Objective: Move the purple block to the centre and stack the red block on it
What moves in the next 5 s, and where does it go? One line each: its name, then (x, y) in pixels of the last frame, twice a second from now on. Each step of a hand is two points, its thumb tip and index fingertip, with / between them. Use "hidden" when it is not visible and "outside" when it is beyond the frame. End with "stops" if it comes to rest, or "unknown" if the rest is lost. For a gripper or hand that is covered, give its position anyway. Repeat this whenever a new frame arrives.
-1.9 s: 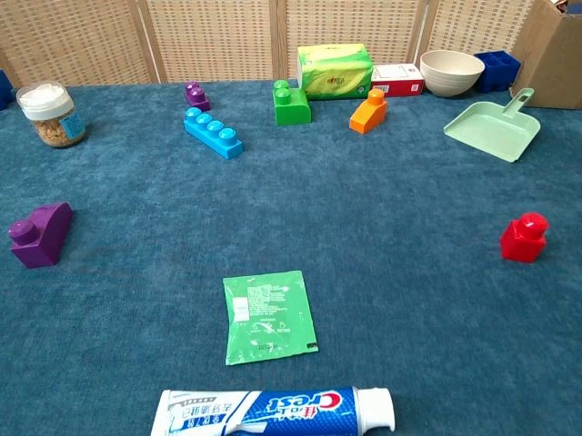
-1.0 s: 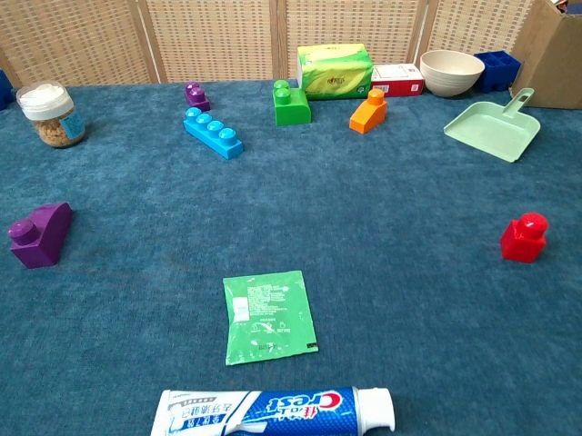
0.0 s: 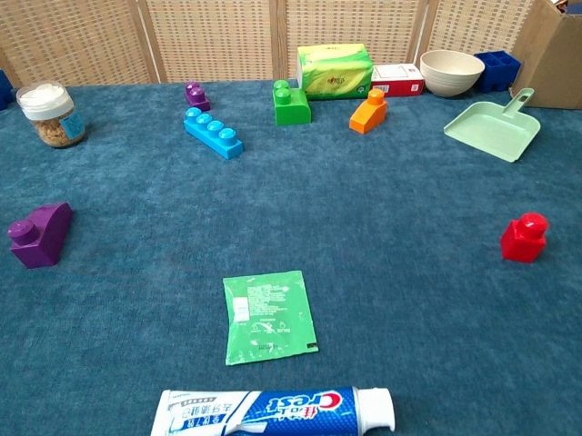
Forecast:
large purple sloped block: (42, 235) (42, 235) (42, 235) (46, 237) (54, 228) (88, 198) (147, 197) (223, 205) (302, 213) (336, 238) (340, 245)
left robot hand: outside (0, 238)/(17, 181) (9, 242)/(58, 201) (23, 245)/(58, 217) (33, 235)/(64, 210) (67, 202)/(100, 177) (125, 198)/(162, 176) (202, 204)/(237, 185) (284, 212)/(316, 193) (321, 237)/(355, 223) (317, 223)/(391, 189)

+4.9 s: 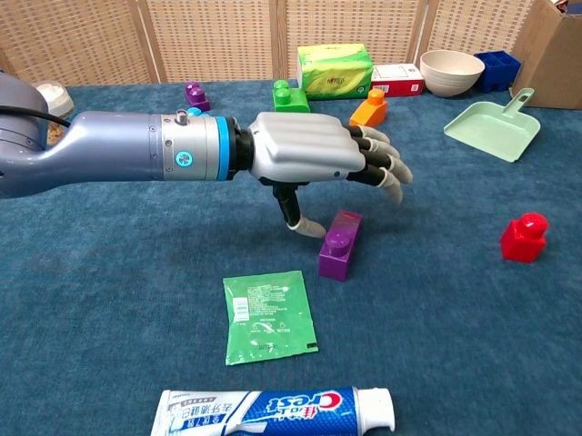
left robot hand: (325, 233)/(398, 203) (286, 183)/(362, 133) (163, 133)/(233, 63) outside outside outside outside outside outside outside outside
right robot hand: outside outside outside outside (580, 241)/(526, 167) (555, 246)/(502, 172) (525, 254)/(480, 186) (519, 259)/(483, 203) (517, 256)/(486, 207) (516, 253)/(491, 211) (518, 253)/(496, 213)

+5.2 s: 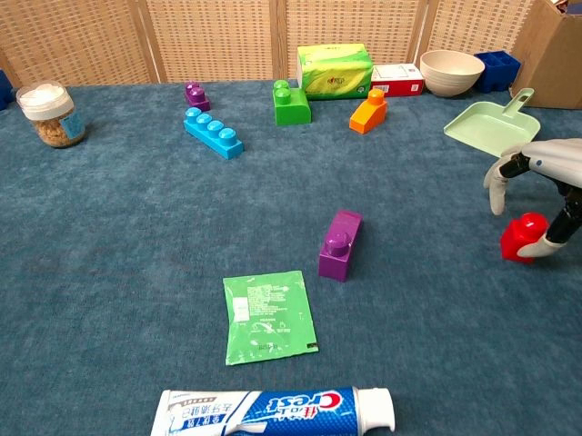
red block: (524, 238) (524, 238) (522, 238) (523, 235) (526, 234) (529, 235) (529, 235) (525, 227) (509, 211) (464, 195) (407, 197)
right robot hand: (519, 253)/(497, 213) (517, 252)/(507, 219) (510, 251)/(507, 219) (513, 247)/(510, 215) (520, 246)/(509, 212) (528, 251)/(511, 215) (531, 252)/(517, 217) (525, 245)/(517, 210) (509, 231)/(499, 192) (467, 217)/(453, 176) (413, 219)/(395, 177)

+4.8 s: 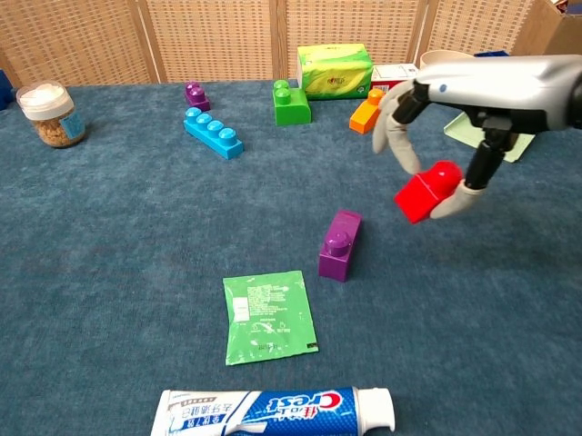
red block: (427, 193) (377, 202) (345, 217) (344, 222) (343, 228) stops
right robot hand: (432, 215)/(416, 173) (384, 224)/(363, 185) (354, 239)/(330, 202) (353, 242)/(328, 208) (352, 248)/(327, 215) (350, 251)/(324, 220) (351, 249)/(320, 219) (362, 239)/(306, 199) (444, 171)/(398, 120) outside outside

